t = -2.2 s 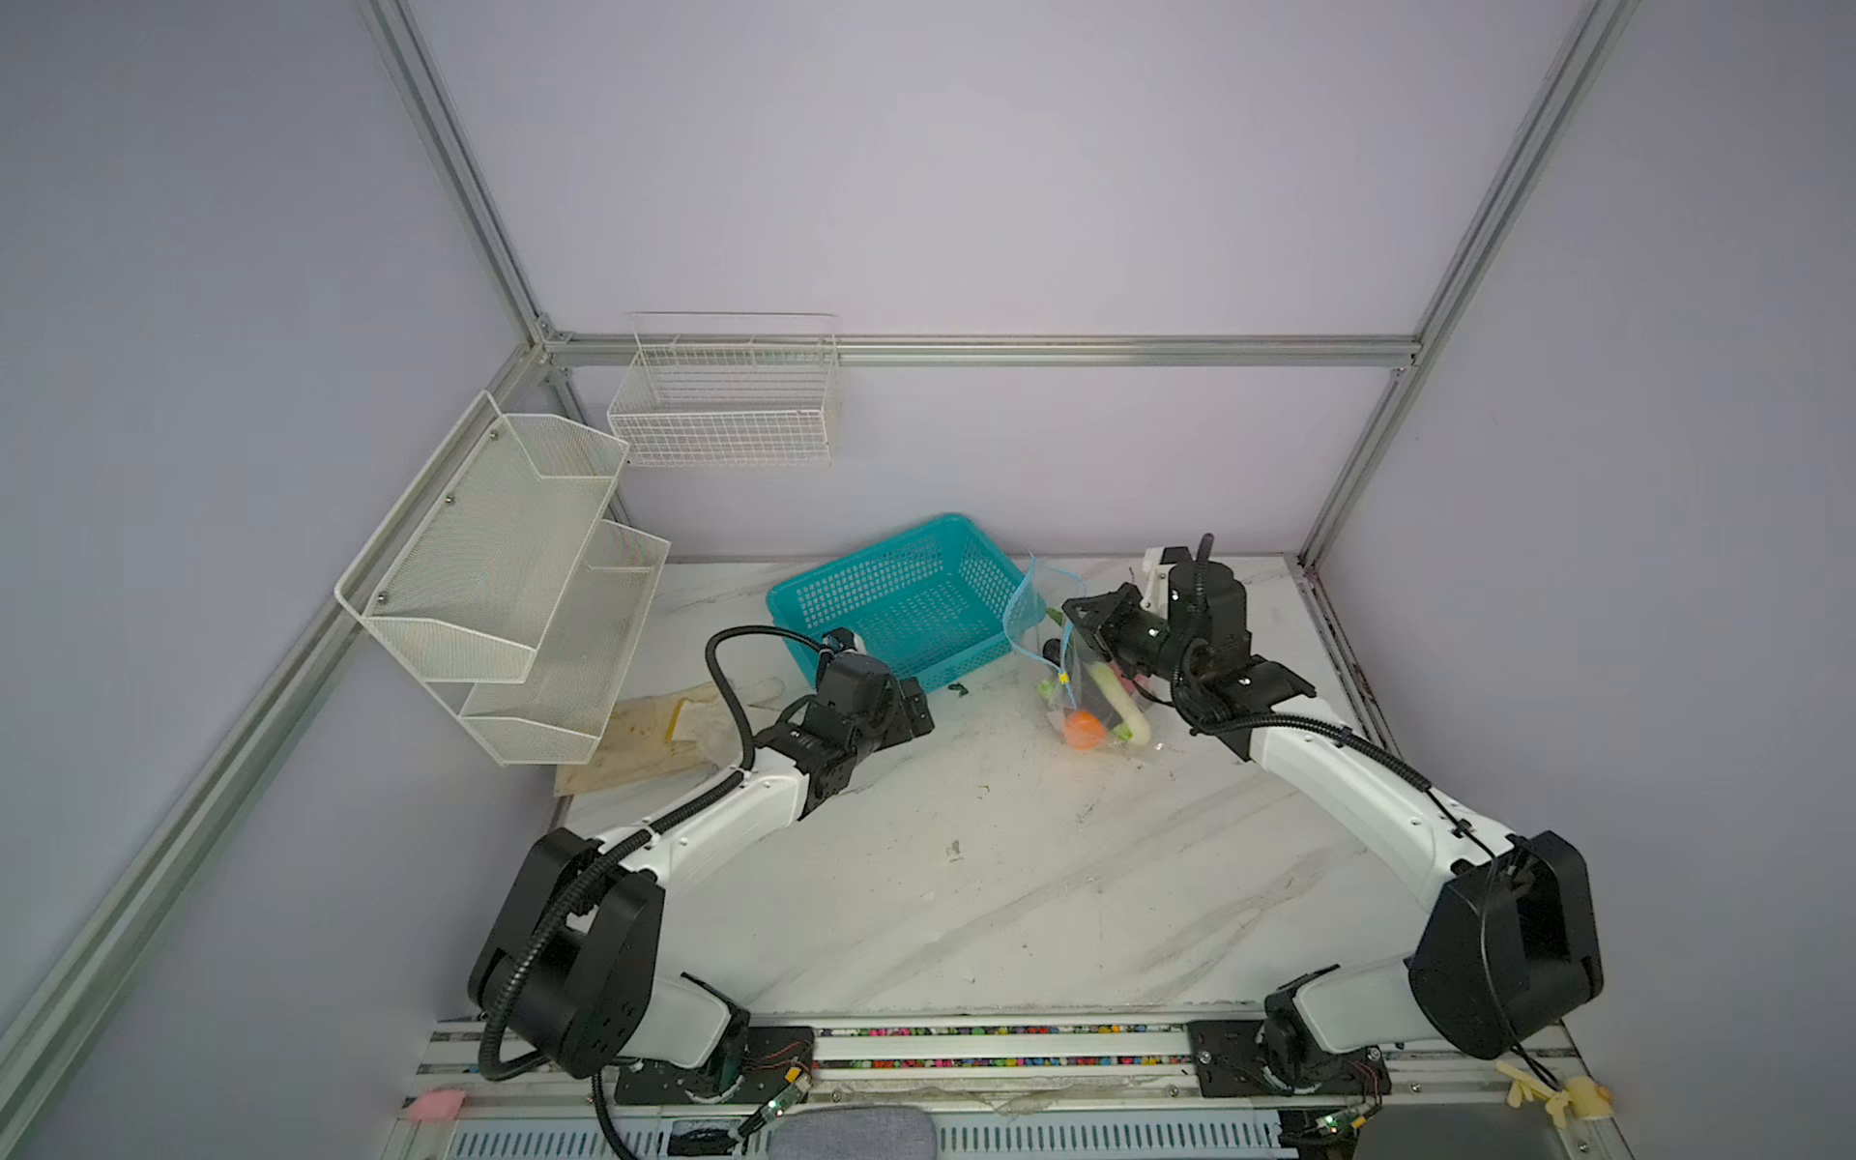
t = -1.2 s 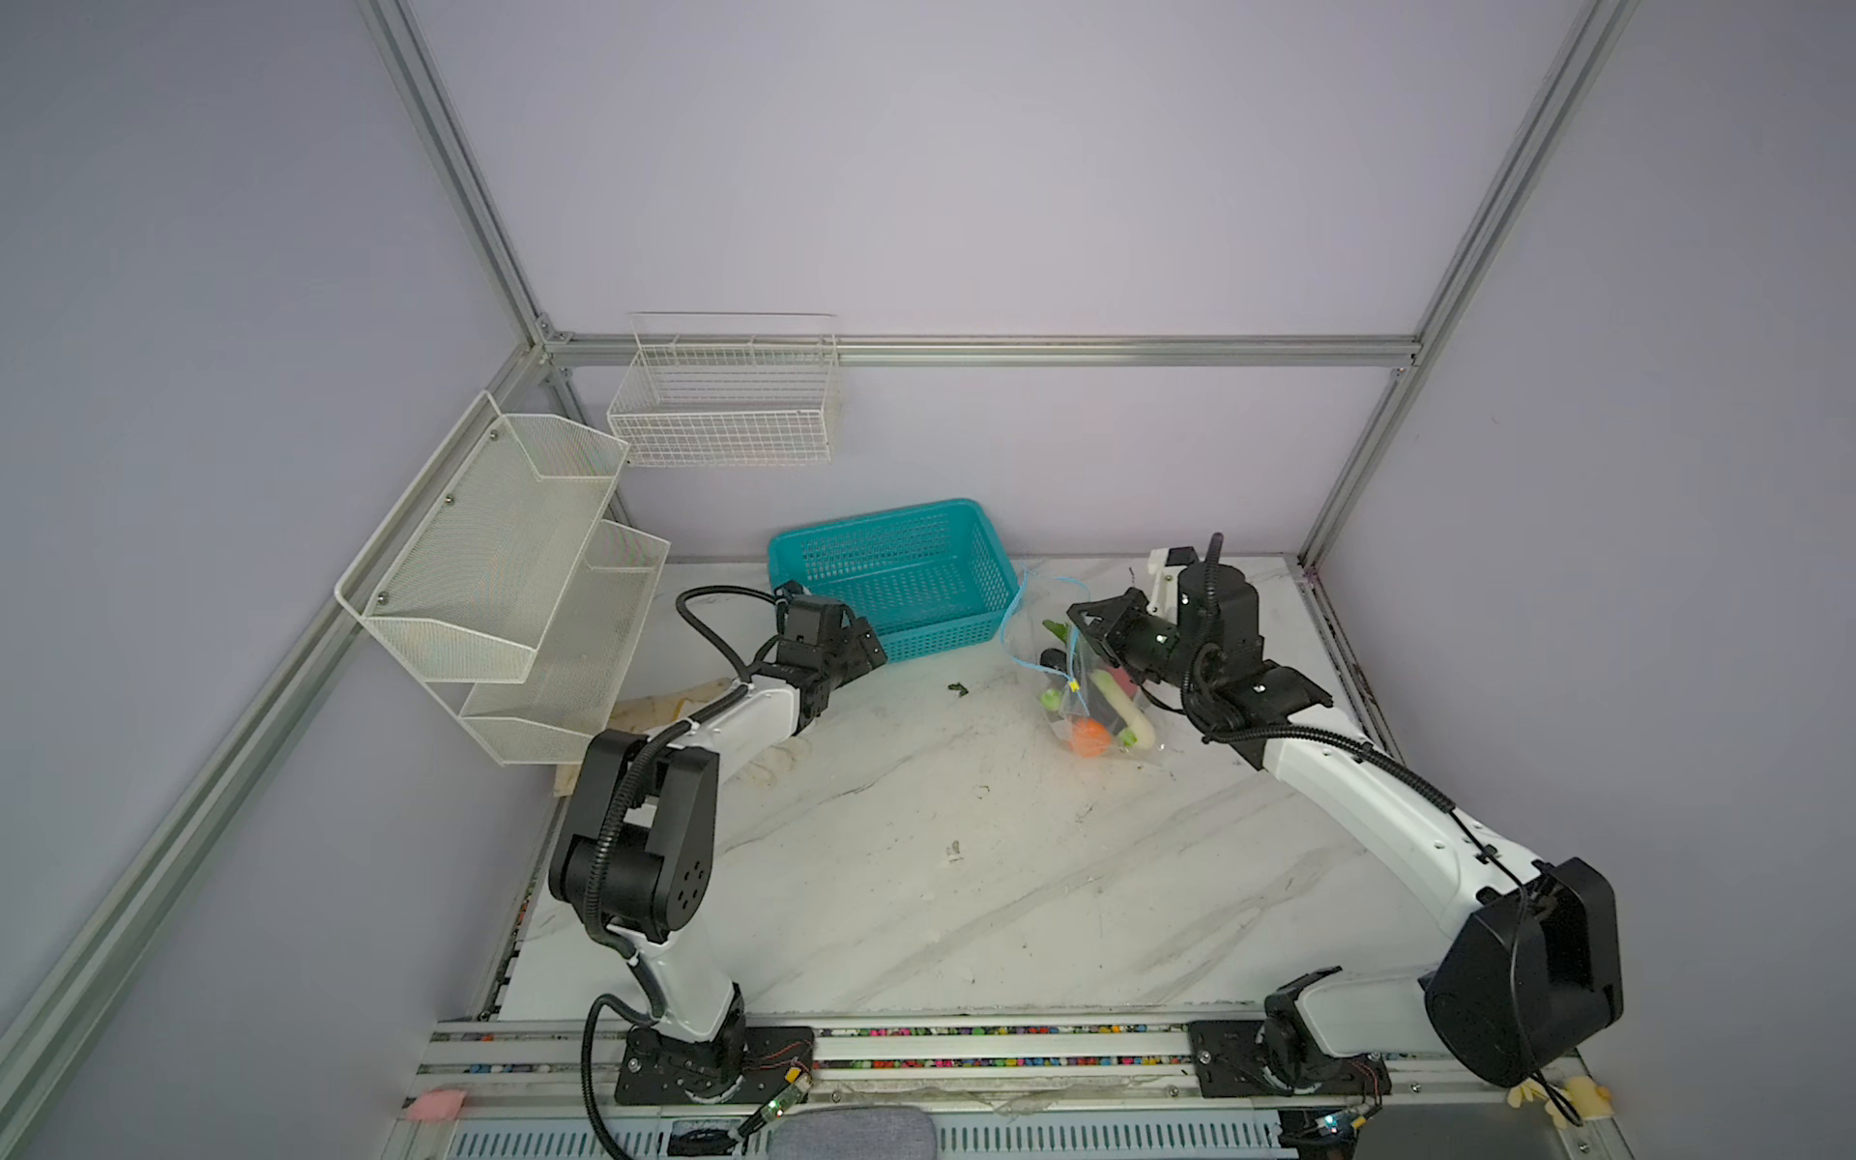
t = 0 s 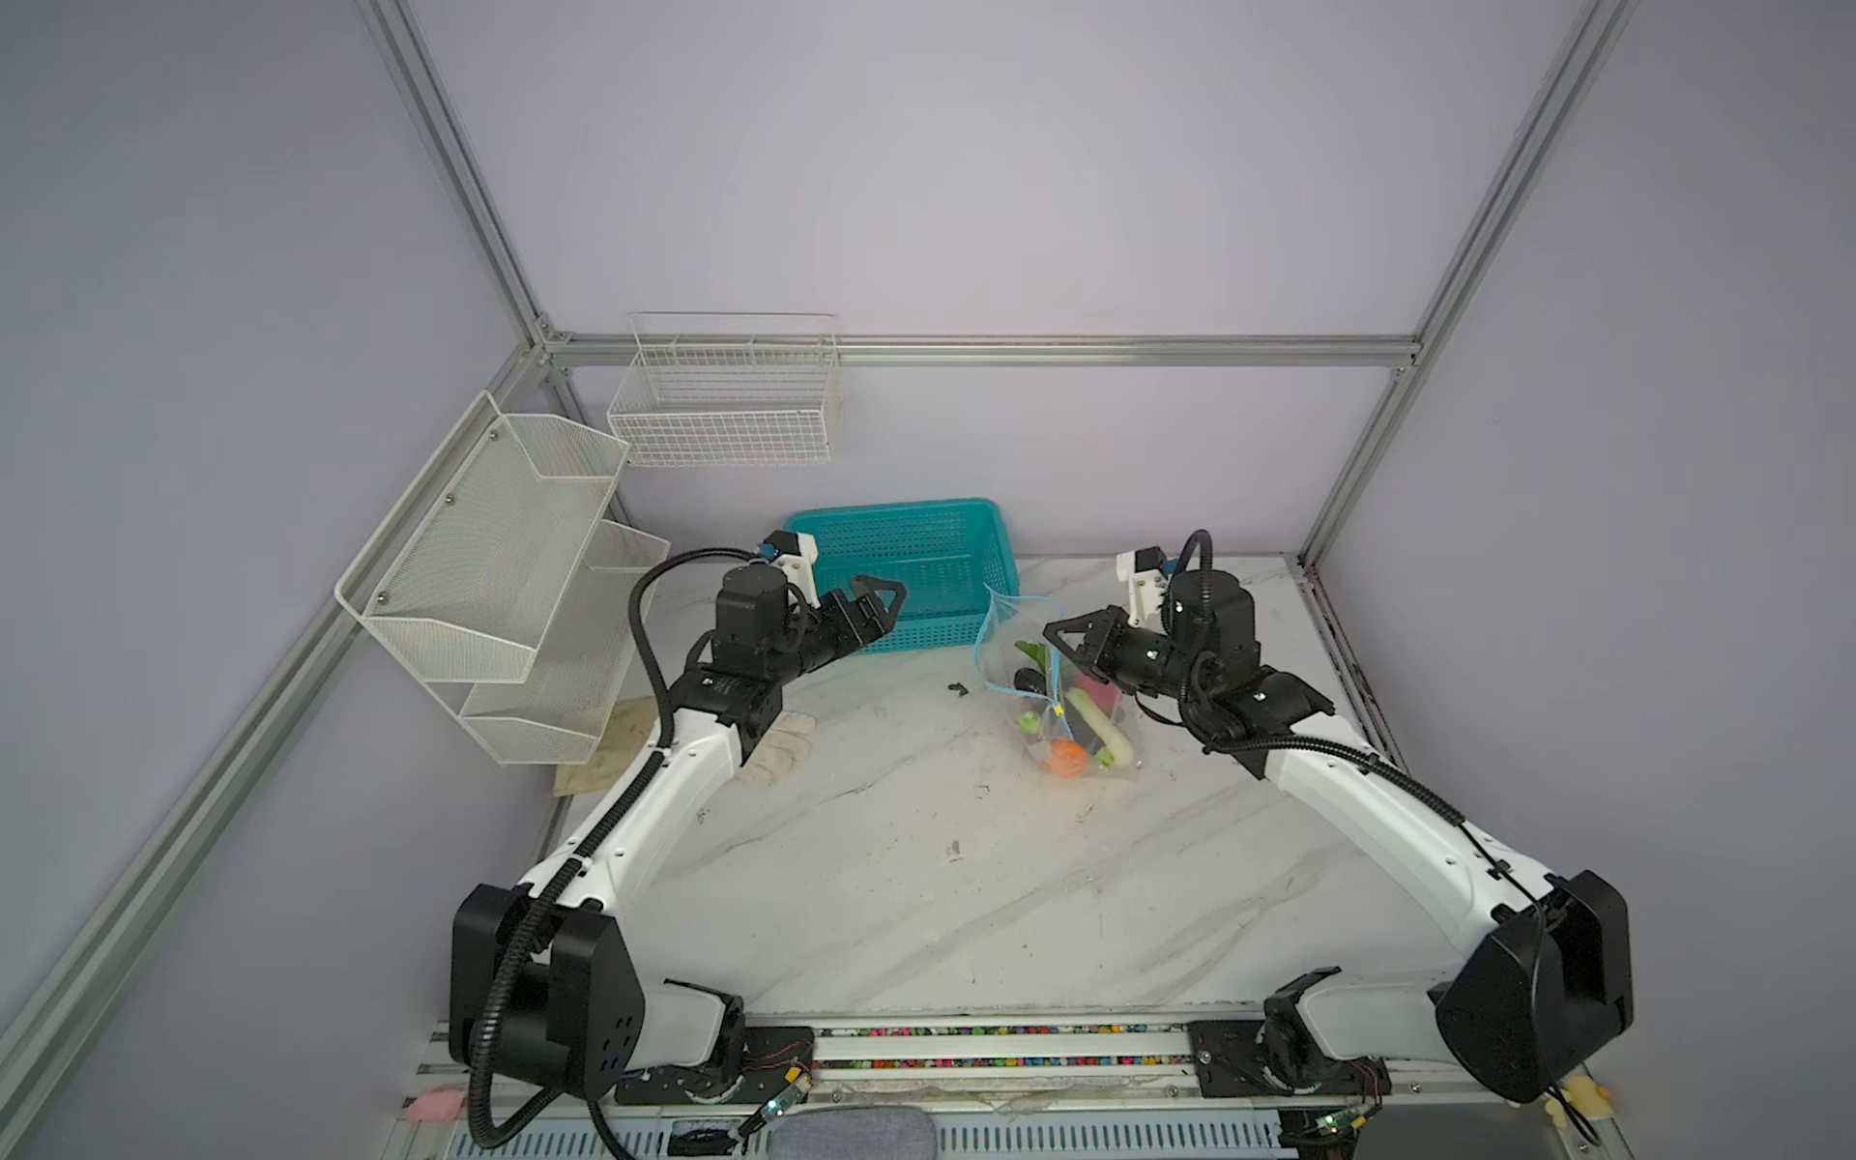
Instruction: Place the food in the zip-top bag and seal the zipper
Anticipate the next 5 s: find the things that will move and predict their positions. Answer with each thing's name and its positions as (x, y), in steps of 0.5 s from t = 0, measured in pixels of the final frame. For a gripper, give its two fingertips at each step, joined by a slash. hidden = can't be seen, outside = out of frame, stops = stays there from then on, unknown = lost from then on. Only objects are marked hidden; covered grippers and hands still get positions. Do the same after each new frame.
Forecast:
clear zip-top bag of toy food: (1056, 690) (1031, 701) (1003, 708) (999, 710) (976, 713) (951, 722) stops
robot's left gripper: (857, 616)/(902, 590) (926, 666)/(964, 648) (939, 687)/(960, 678) (941, 698)/(952, 694) (947, 703)/(956, 700) (935, 701)/(942, 698) stops
robot's right gripper: (1045, 632)/(1045, 632) (1022, 637)/(1022, 637) (1001, 636)/(1001, 637) (993, 641)/(993, 641) (967, 632)/(967, 632) (944, 644)/(955, 646) (1007, 637)/(1043, 618) (1046, 750)/(1070, 719) (1027, 740)/(1047, 714) (1023, 726)/(1033, 711) (1020, 729)/(1030, 713)

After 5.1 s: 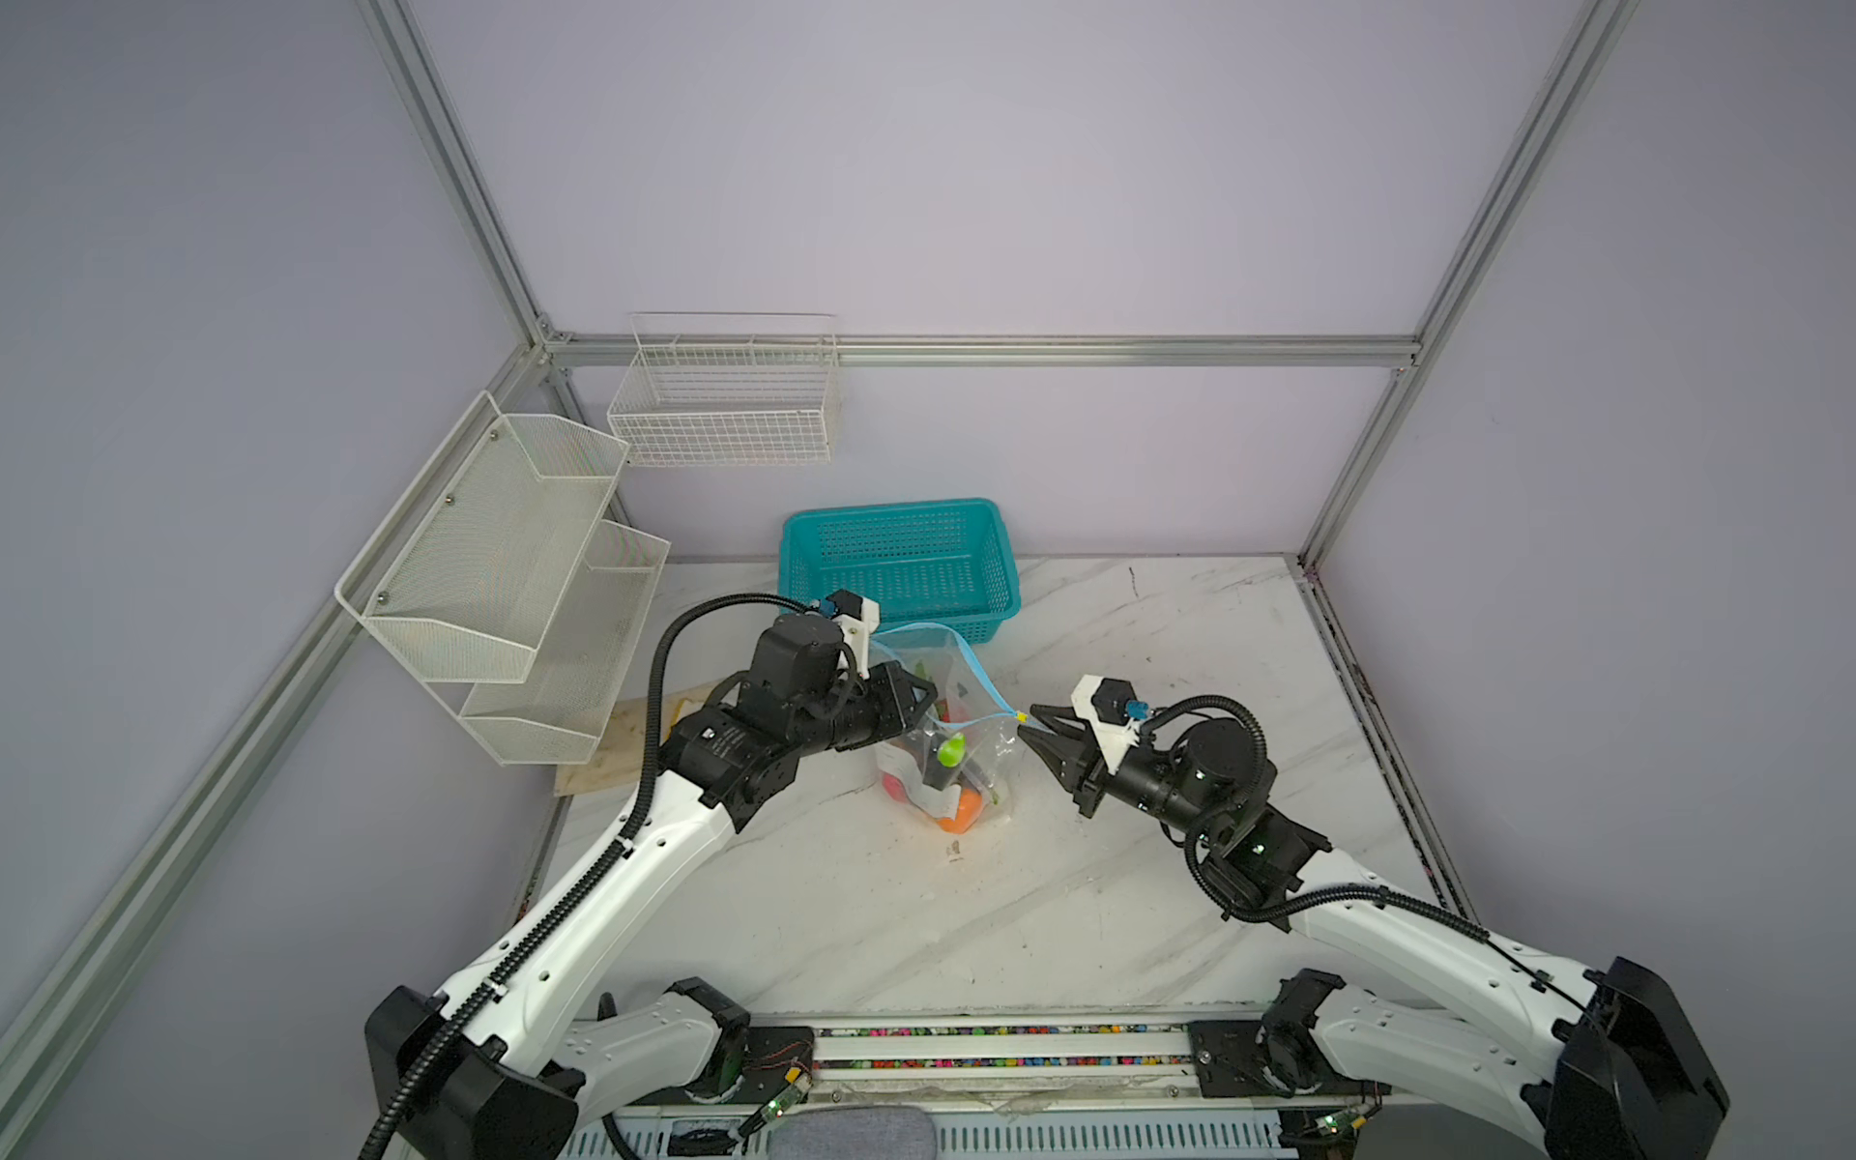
robot's left gripper: (927, 695)/(936, 691) (927, 695)/(936, 691) (927, 695)/(936, 691) (894, 707)/(925, 697) (851, 677)/(902, 673) (857, 641)/(908, 660) (942, 617)/(982, 656) (988, 603)/(1016, 645) (1010, 611)/(1034, 649) (1021, 634)/(1032, 650) (1028, 644)/(1031, 649)
robot's right gripper: (1018, 732)/(1030, 713) (1022, 732)/(1029, 721) (1022, 730)/(1024, 727) (995, 693)/(995, 692) (977, 671)/(977, 669) (999, 665)/(999, 664) (1004, 664)/(1004, 663) (1017, 660)/(1017, 659) (1024, 656)/(1024, 655) stops

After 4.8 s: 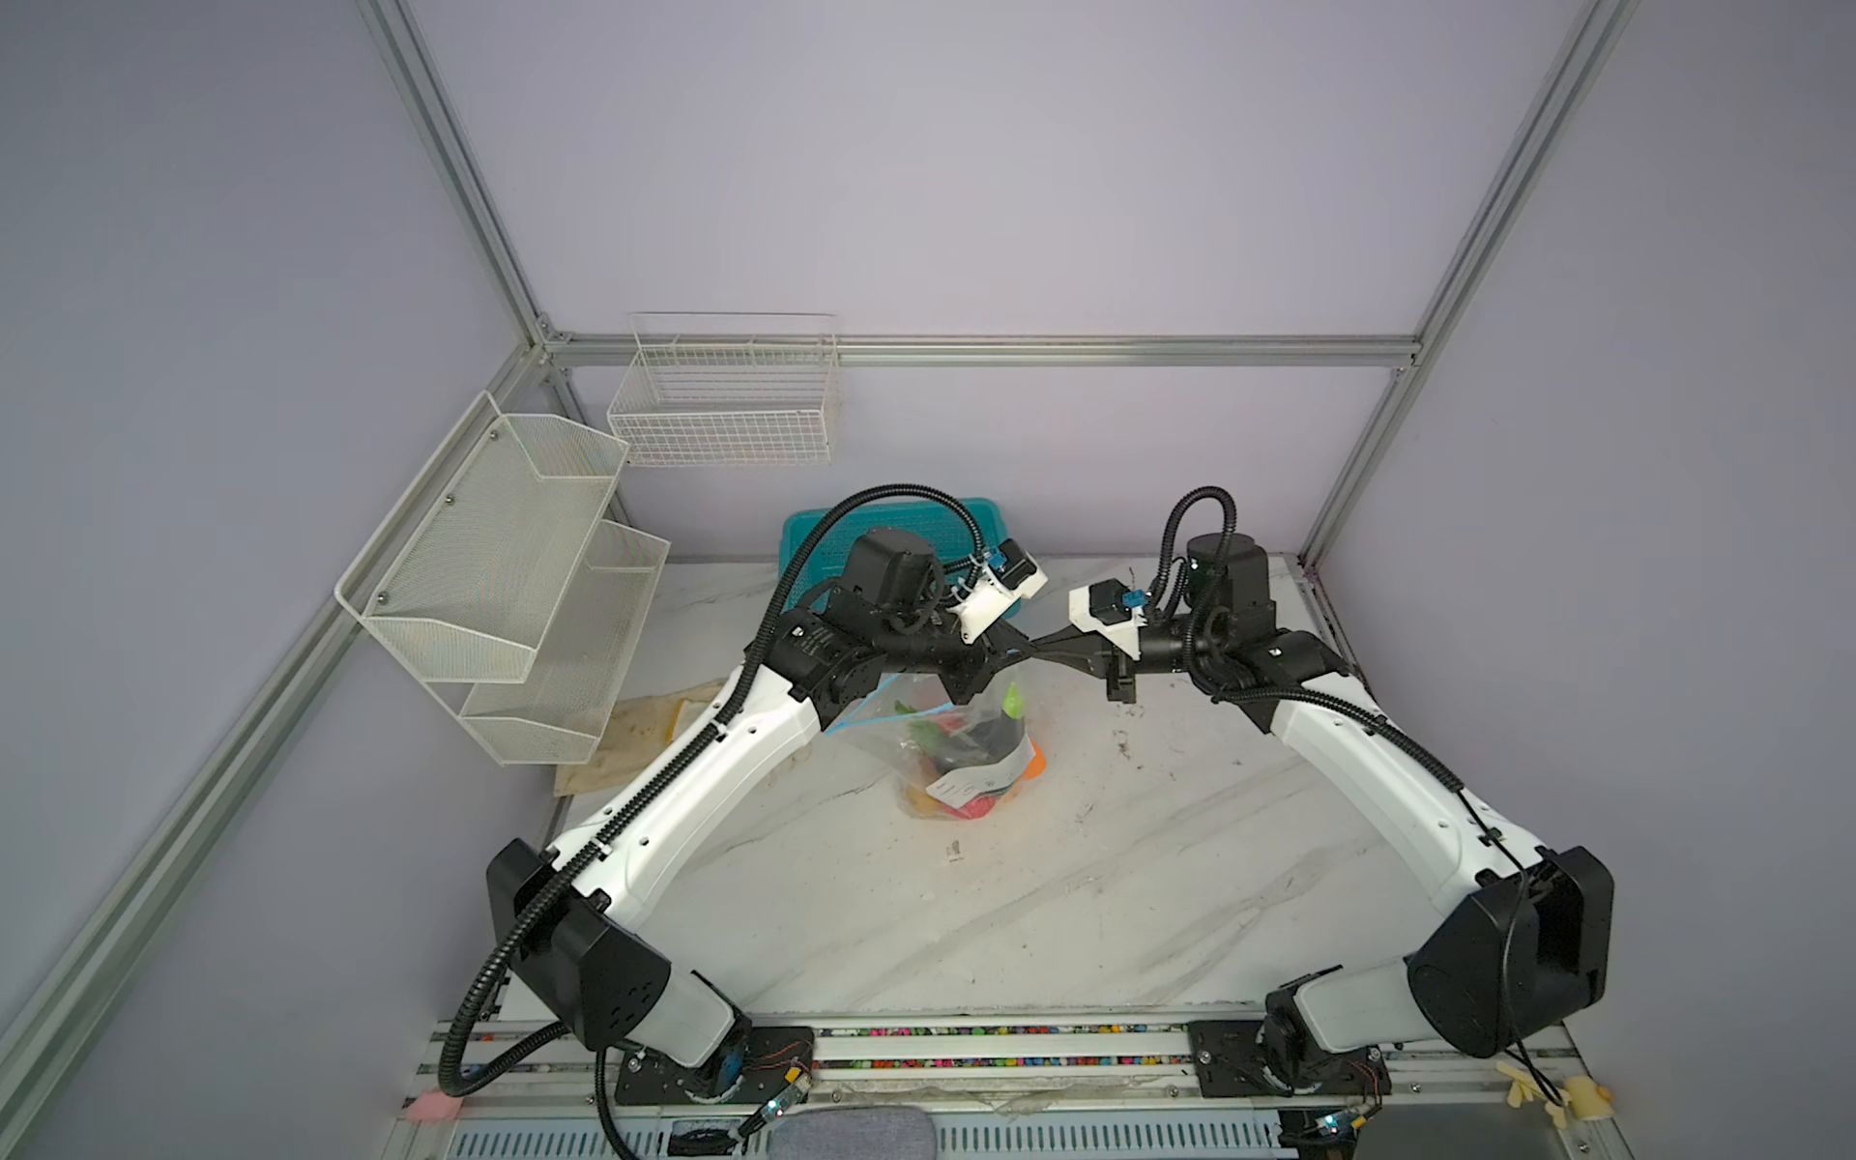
robot's left gripper: (1028, 643)/(1032, 650) (1025, 645)/(1027, 649) (1008, 648)/(1011, 653) (989, 652)/(992, 657) (968, 664)/(972, 670) (951, 674)/(956, 680) (931, 683)/(936, 690) (906, 697)/(912, 704) (885, 709)/(892, 716) (875, 705)/(899, 730) (919, 695)/(940, 717)

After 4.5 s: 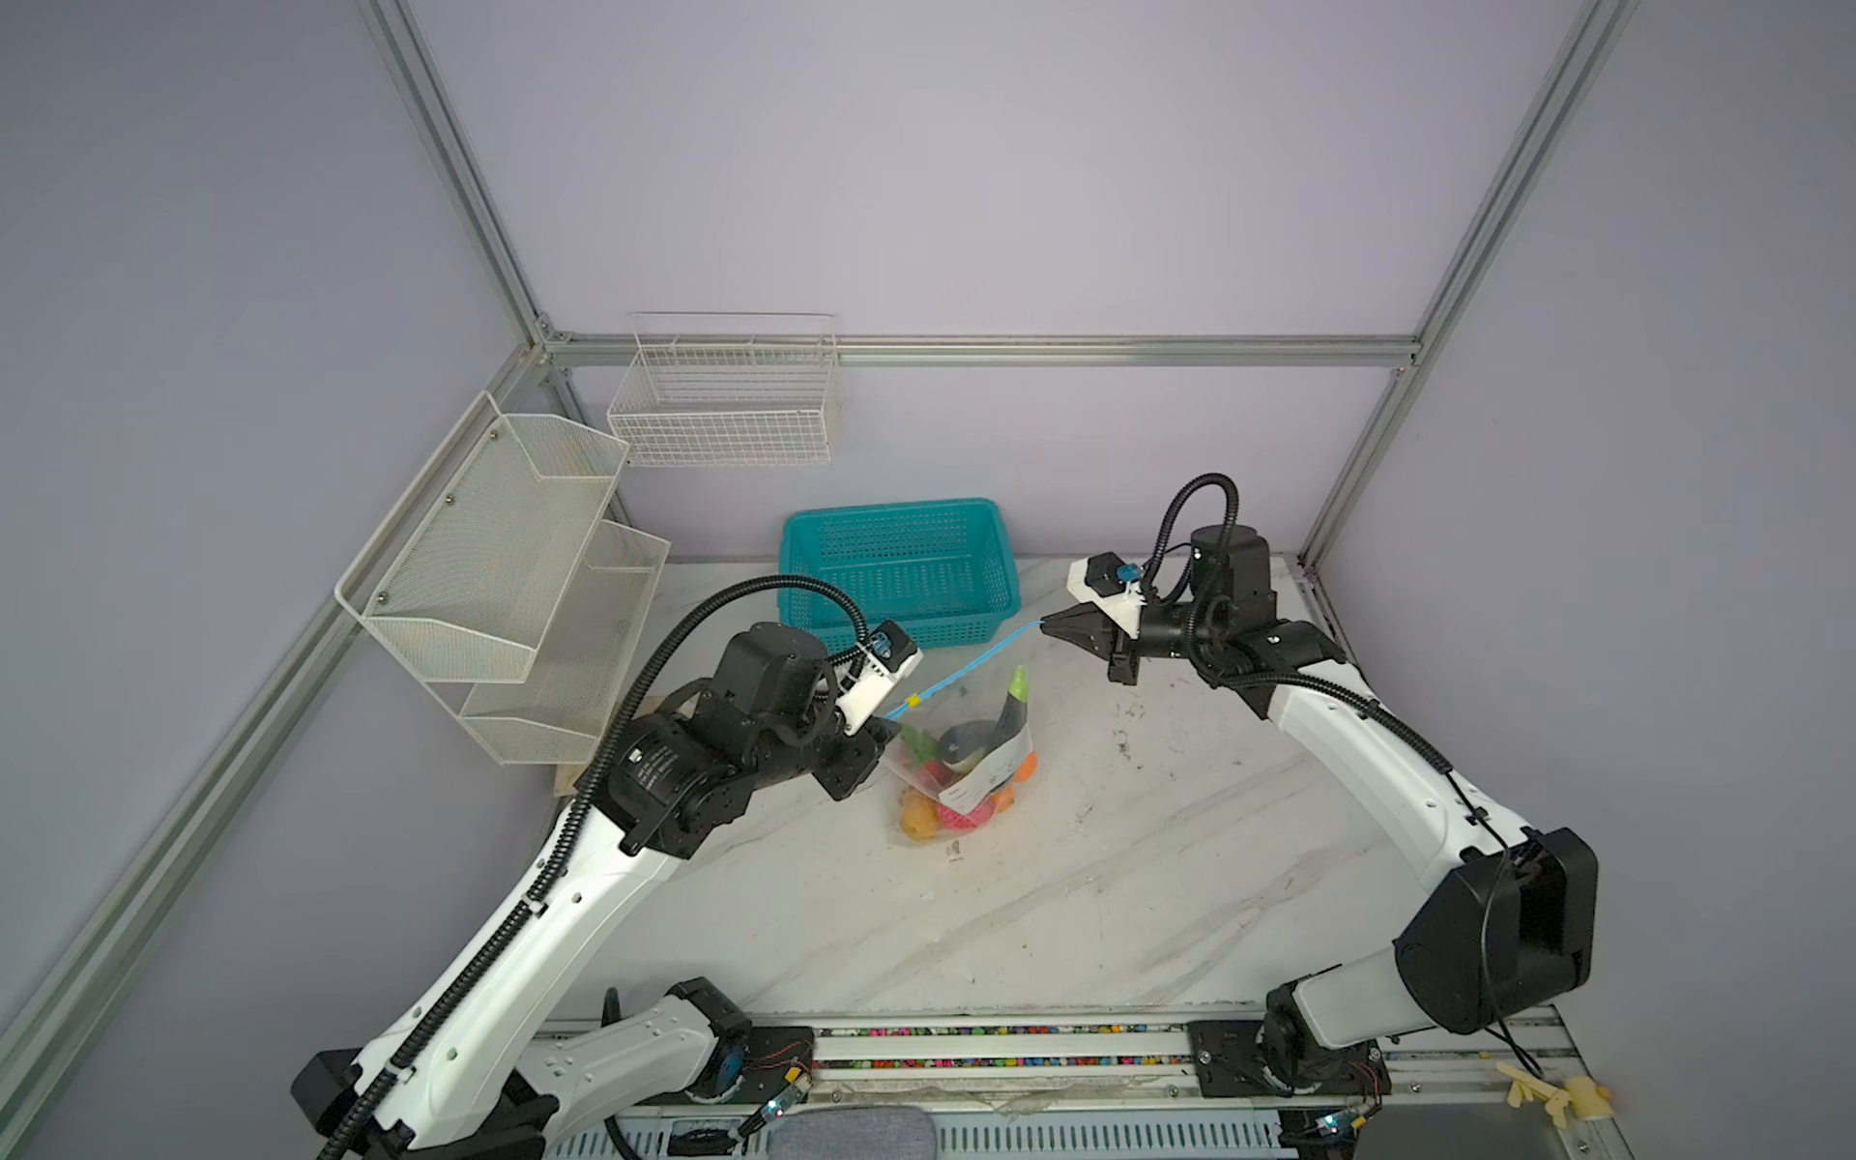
robot's left gripper: (875, 705)/(898, 730) (919, 695)/(940, 717) (927, 700)/(931, 706) (918, 697)/(921, 700) (907, 702)/(911, 706) (896, 711)/(900, 714) (885, 718)/(888, 721) (881, 719)/(885, 723) (864, 712)/(897, 741) (885, 696)/(936, 726) (898, 714)/(910, 721)

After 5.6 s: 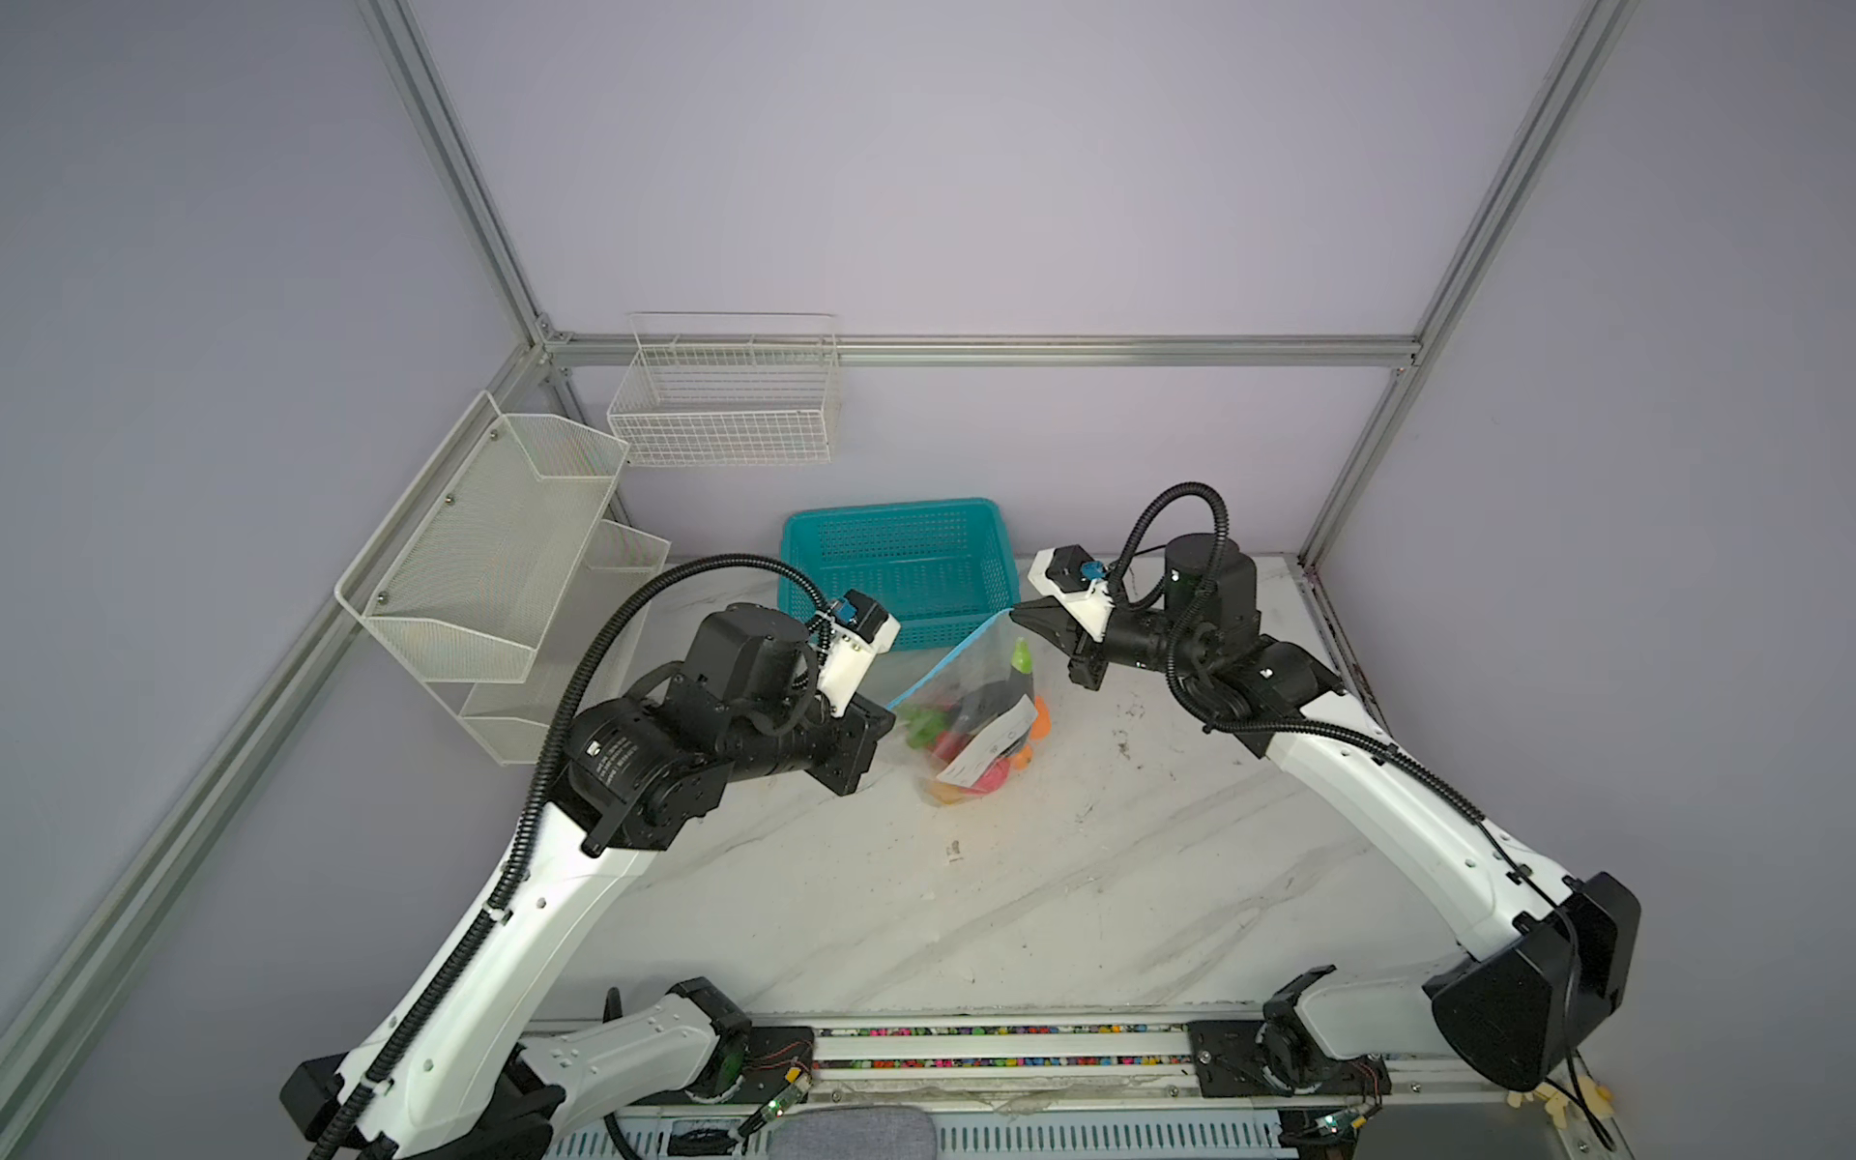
clear zip-top bag of toy food: (969, 713) (988, 744) (972, 807) (966, 815) (931, 806) (890, 803) stops
robot's left gripper: (893, 721)/(895, 722) (858, 701)/(917, 748) (905, 767)/(949, 813) (906, 770)/(934, 789) (849, 778)/(851, 779) (771, 794)/(813, 789) (749, 766)/(822, 753) (759, 749)/(833, 740) (759, 741)/(833, 733) (698, 768)/(775, 757) (697, 748)/(768, 740)
robot's right gripper: (1013, 614)/(1014, 613) (1025, 640)/(1026, 638) (1020, 702)/(1021, 701) (963, 688)/(964, 688) (909, 679)/(924, 660) (920, 680)/(944, 646) (941, 748)/(962, 717) (914, 785)/(935, 751) (901, 803)/(928, 757) (1083, 683)/(1144, 669) (1170, 658)/(1236, 659)

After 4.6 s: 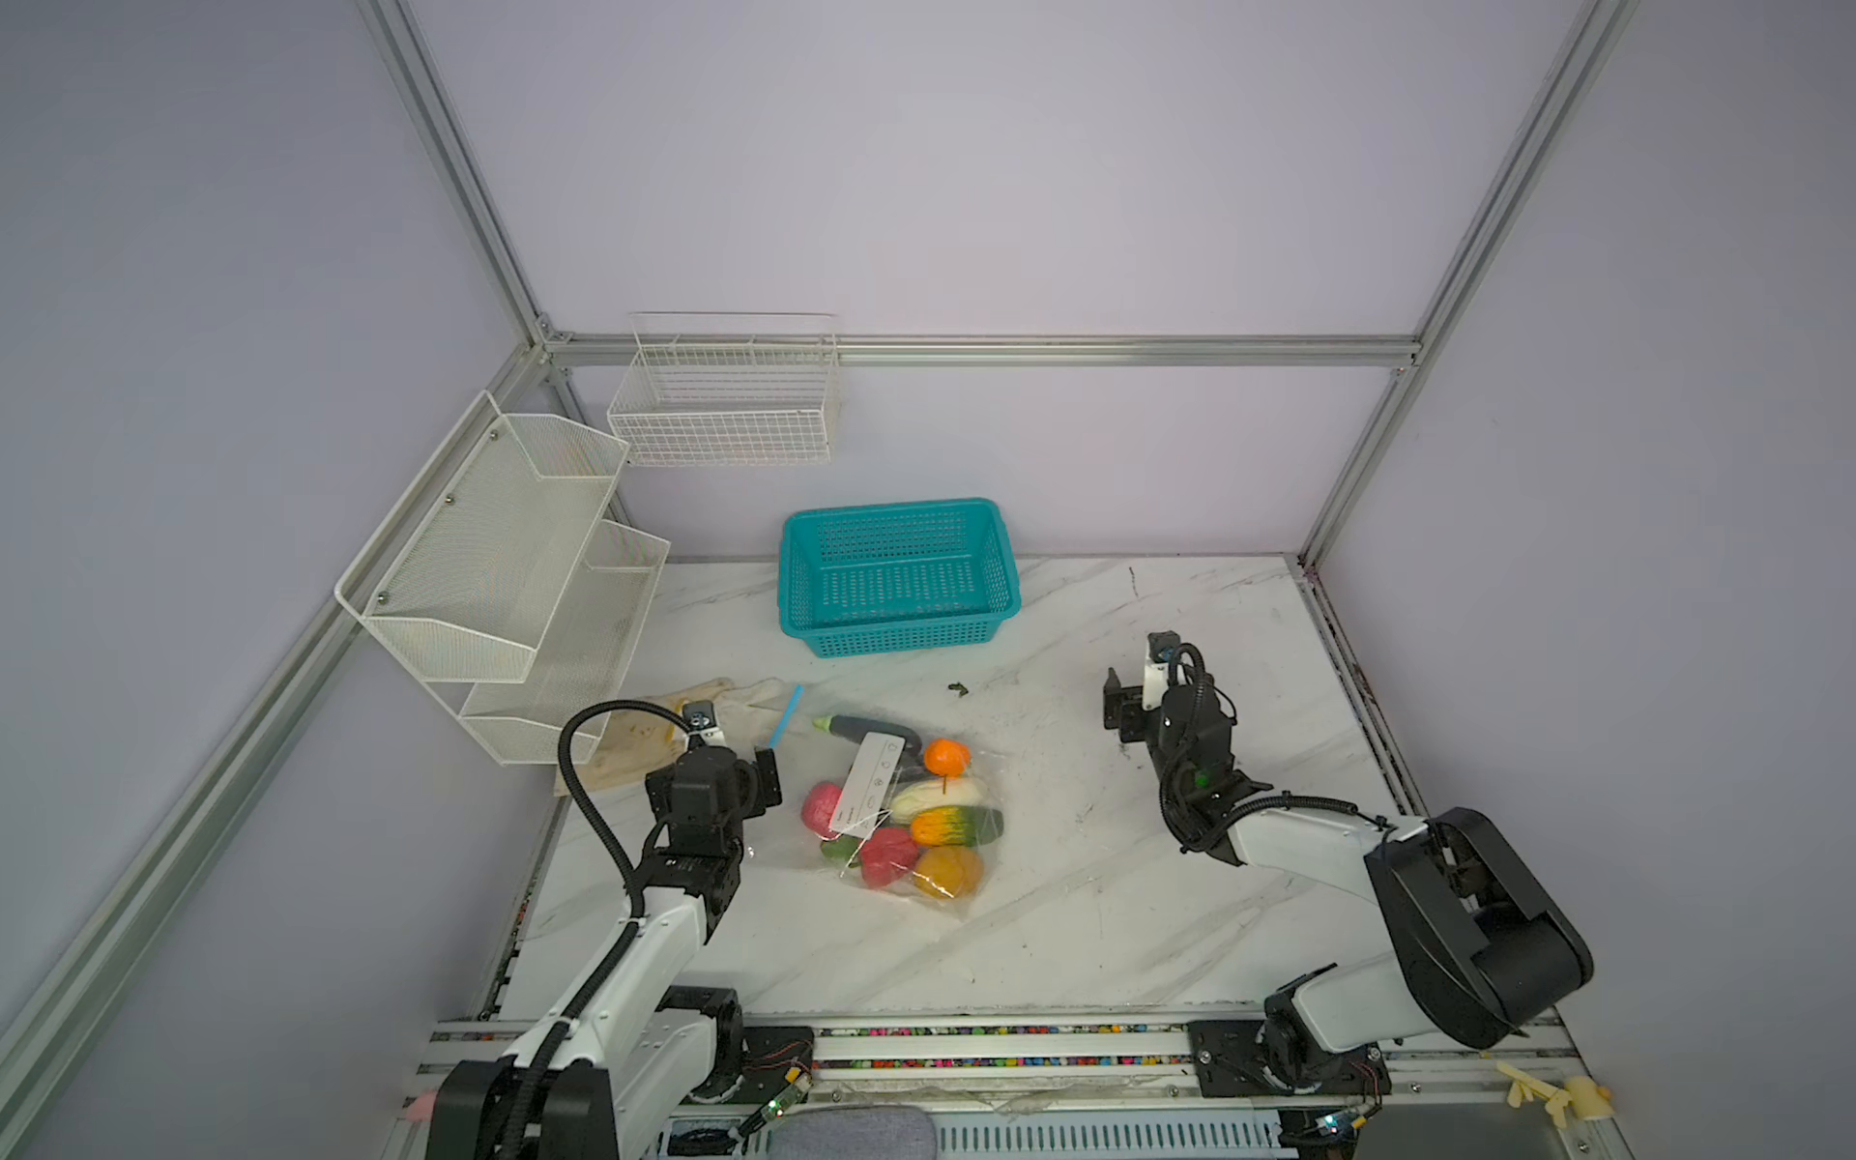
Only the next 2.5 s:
robot's left gripper: (680, 767)/(757, 754) (699, 744)/(769, 736) (695, 723)/(763, 714) stops
robot's right gripper: (1111, 672)/(1174, 664) (1174, 655)/(1240, 657) (1170, 648)/(1236, 648) (1175, 671)/(1240, 673) stops

